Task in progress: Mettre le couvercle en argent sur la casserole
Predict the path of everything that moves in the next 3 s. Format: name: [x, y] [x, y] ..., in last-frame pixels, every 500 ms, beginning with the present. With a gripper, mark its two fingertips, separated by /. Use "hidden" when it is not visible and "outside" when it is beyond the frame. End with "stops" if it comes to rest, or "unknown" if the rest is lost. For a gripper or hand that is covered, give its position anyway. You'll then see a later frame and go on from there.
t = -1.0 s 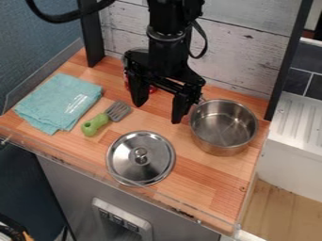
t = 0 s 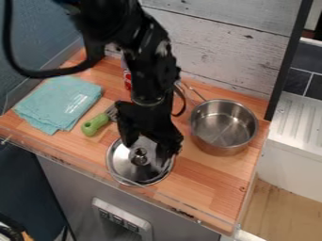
silver lid: [141, 158] [141, 158] [143, 160] [152, 144] [195, 122] [216, 121] [226, 121]
black robot gripper: [128, 146]/[162, 163] [133, 154]/[158, 165] [139, 159]/[149, 164] [148, 140]/[159, 145] [190, 118]/[202, 123] [211, 117]/[223, 122] [221, 118]/[233, 123]

